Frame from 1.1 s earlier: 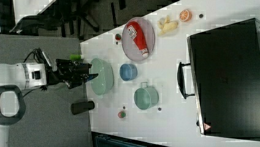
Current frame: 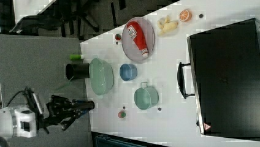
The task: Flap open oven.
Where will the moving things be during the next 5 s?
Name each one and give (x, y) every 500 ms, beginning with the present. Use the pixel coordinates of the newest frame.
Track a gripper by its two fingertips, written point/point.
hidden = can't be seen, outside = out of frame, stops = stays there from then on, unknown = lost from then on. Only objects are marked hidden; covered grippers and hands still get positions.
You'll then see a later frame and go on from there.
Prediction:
oven door with black handle: (191, 81) (191, 81) (191, 81) (191, 81) (191, 81) (191, 81) (191, 81) (188, 81) (185, 80) stops
black robot gripper: (91, 109)/(93, 104) (107, 105)/(106, 100) (129, 99)/(128, 96) (156, 93)/(157, 90) (183, 87)/(186, 84) (185, 86)/(189, 84) (187, 86)/(192, 84) (184, 84)/(188, 82) (178, 82)/(180, 80) (176, 84)/(179, 83) (173, 85)/(175, 85)

